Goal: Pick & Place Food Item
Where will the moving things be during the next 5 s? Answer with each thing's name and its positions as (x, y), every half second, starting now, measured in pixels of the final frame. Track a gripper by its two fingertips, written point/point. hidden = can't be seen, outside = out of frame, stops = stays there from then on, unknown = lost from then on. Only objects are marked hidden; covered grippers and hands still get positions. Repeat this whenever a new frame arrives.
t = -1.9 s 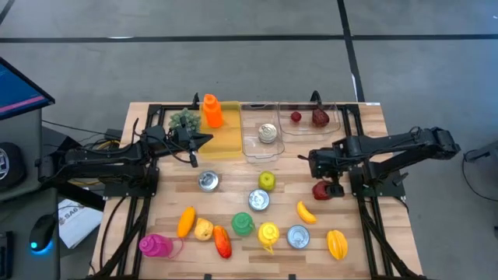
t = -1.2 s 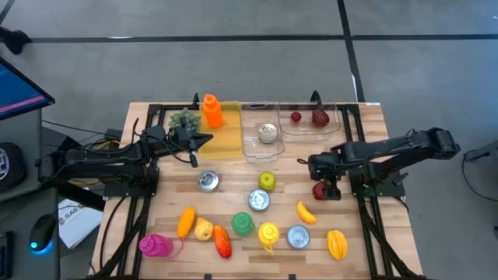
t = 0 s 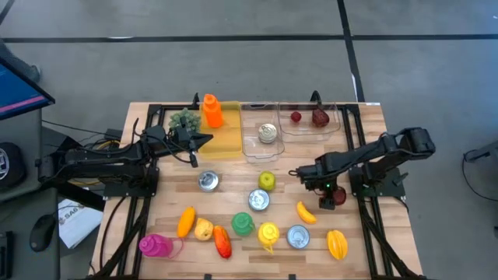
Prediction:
red pomegranate: (337, 195) (333, 193) (321, 178) (309, 146) (303, 114) (314, 90) (300, 100) (295, 109) (294, 117) (292, 124) (291, 127)
robot's right gripper: (326, 206)/(327, 191) (324, 204)/(325, 191) (311, 188)/(312, 175) (299, 151)/(303, 136) (296, 119)/(302, 105) (303, 94)/(313, 81) (289, 106)/(295, 94) (285, 114)/(290, 103) (284, 116)/(290, 105) (284, 117)/(291, 104) (286, 111)/(294, 96)

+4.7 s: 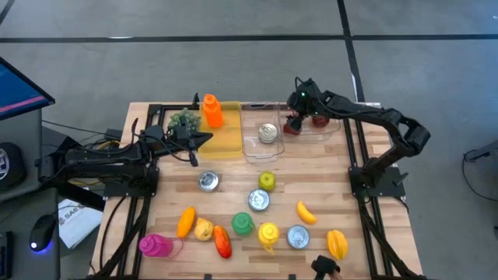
robot's right gripper: (285, 117)/(293, 102) (288, 105)/(295, 91) (299, 102)/(308, 92) (295, 119)/(302, 107) (297, 118)/(302, 108) (298, 116)/(299, 114) (291, 115)/(292, 114) (299, 116)/(300, 115) (306, 120)/(307, 119) (306, 121)/(307, 120) (306, 124)/(307, 123)

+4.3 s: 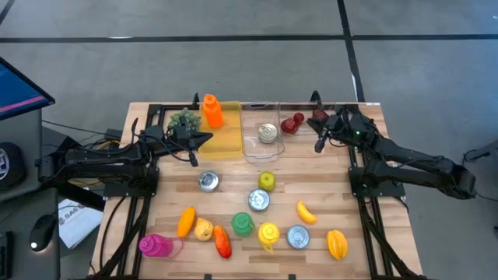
robot's left gripper: (213, 134)/(213, 134) (213, 134)/(213, 134) (213, 134)/(213, 134) (213, 135)/(213, 135) (224, 149)/(224, 149) (225, 151)/(225, 151) (225, 151)/(225, 151) (225, 152)/(225, 152) (226, 161)/(226, 161) (226, 166)/(225, 170) (227, 160)/(224, 175)
robot's right gripper: (306, 121)/(307, 119) (306, 123)/(307, 121) (306, 124)/(307, 123) (306, 124)/(307, 122) (304, 125)/(305, 124) (305, 126)/(305, 124) (315, 128)/(316, 126) (321, 131)/(322, 129) stops

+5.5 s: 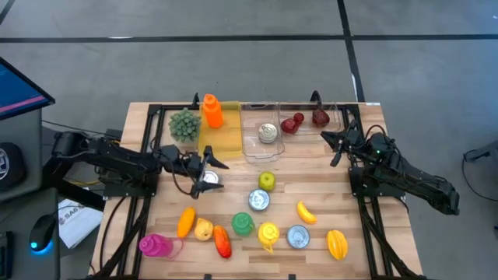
robot's left gripper: (228, 169)/(224, 186) (240, 186)/(233, 203) (243, 198)/(237, 216) (243, 201)/(237, 219) (247, 205)/(241, 222) (249, 212)/(242, 229) (247, 215)/(240, 232) (251, 215)/(244, 232) stops

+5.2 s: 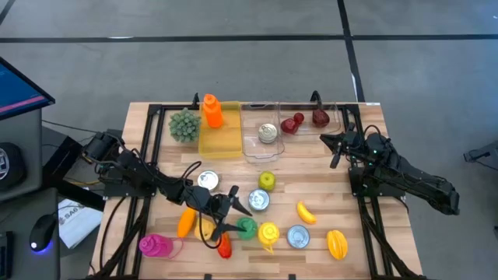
green bottle: (246, 228) (247, 228) (247, 227) (244, 215) (241, 202) (237, 178) (231, 138) (230, 121) stops
robot's left gripper: (251, 217)/(246, 231) (250, 219)/(246, 229) (249, 221)/(247, 227) (249, 222)/(248, 226) (246, 207)/(245, 211) (237, 169)/(237, 172) (229, 126)/(230, 129) (227, 106)/(229, 108) (228, 106)/(230, 107) (229, 107)/(231, 109) (227, 106)/(234, 111)

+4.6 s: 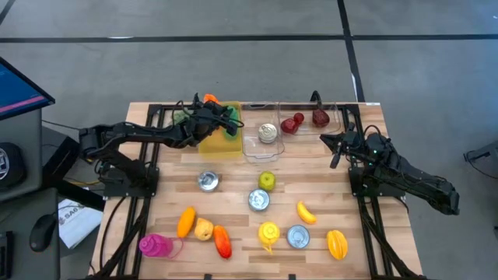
robot's left gripper: (229, 107)/(231, 109) (226, 105)/(235, 111) (223, 101)/(233, 109) (239, 137)/(241, 149) (250, 174)/(250, 185) (259, 193)/(257, 204) (259, 194)/(256, 207) (264, 196)/(260, 216) (272, 214)/(265, 232) (277, 219)/(271, 237) (276, 220)/(270, 238)

